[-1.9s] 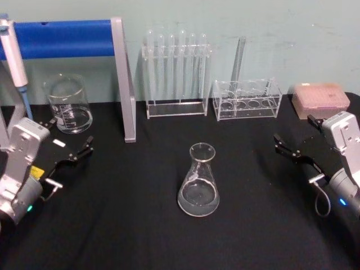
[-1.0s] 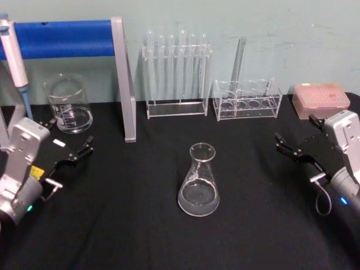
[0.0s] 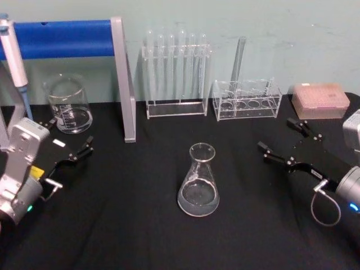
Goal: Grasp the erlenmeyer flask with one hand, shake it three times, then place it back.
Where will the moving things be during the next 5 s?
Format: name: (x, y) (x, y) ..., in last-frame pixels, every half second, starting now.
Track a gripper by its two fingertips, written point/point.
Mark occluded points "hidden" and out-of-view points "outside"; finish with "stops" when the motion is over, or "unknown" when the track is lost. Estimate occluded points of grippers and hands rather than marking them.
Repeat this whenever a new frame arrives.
robot's right gripper: (263, 146)/(290, 123) (247, 161)/(271, 134) (230, 175)/(250, 145) (215, 181)/(233, 152) (203, 178)/(221, 150) (194, 174)/(211, 146) (190, 175)/(207, 147) (190, 175)/(207, 147) (190, 175)/(207, 147) (192, 171)/(205, 150) (194, 167)/(202, 154)

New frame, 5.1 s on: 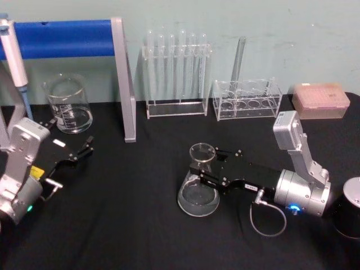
glass erlenmeyer flask: (199, 183) (198, 180) (214, 158) (241, 134) (237, 135) (179, 153) (189, 152) (255, 130) (284, 128) (204, 145) (184, 152)
robot's right gripper: (194, 167)/(202, 154) (194, 167)/(202, 154) (206, 139)/(216, 128) (246, 111)/(260, 103) (239, 112)/(254, 104) (170, 138)/(181, 125) (171, 134)/(183, 122) (256, 109)/(272, 102) (284, 108)/(301, 102) (199, 126)/(213, 115) (162, 141)/(174, 128)

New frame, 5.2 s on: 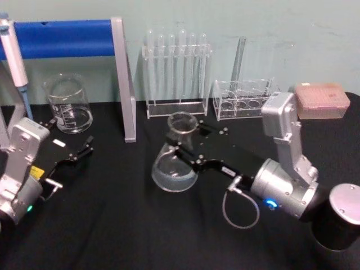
glass erlenmeyer flask: (177, 155) (245, 141) (288, 132) (229, 144) (170, 156) (211, 137) (270, 124) (260, 131) (212, 145) (195, 154) (196, 156)
robot's right gripper: (173, 136)/(186, 124) (261, 113)/(277, 105) (296, 109)/(313, 104) (219, 118)/(233, 109) (166, 138)/(177, 125) (205, 116)/(218, 107) (280, 102)/(296, 96) (282, 104)/(298, 99) (203, 128)/(215, 118) (193, 135)/(204, 124) (193, 137)/(205, 126)

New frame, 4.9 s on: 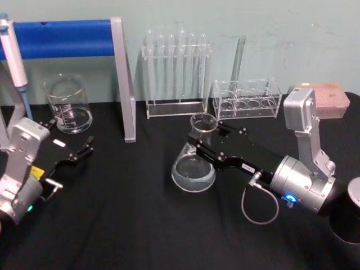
glass erlenmeyer flask: (196, 155) (195, 161) (193, 168) (191, 173) (190, 177) (189, 180) stops
robot's right gripper: (194, 136)/(205, 125) (192, 143)/(202, 132) (189, 151)/(199, 139) (187, 156)/(197, 144) (184, 159)/(194, 148) (183, 163)/(193, 151) (182, 164)/(192, 152) (182, 165)/(191, 153) (183, 165)/(192, 153) (183, 165)/(192, 153) (180, 168)/(194, 151)

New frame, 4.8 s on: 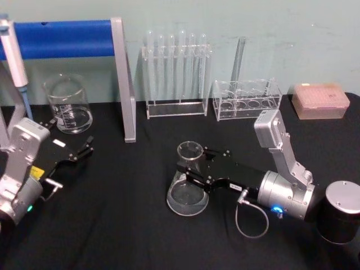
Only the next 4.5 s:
robot's right gripper: (182, 165)/(192, 153) (178, 172)/(197, 148) (177, 173)/(198, 147) (178, 175)/(198, 148) (190, 184)/(210, 155) (224, 164)/(248, 141) (259, 120)/(292, 109) (250, 132)/(282, 122) (248, 136)/(280, 126) (248, 136)/(280, 126)

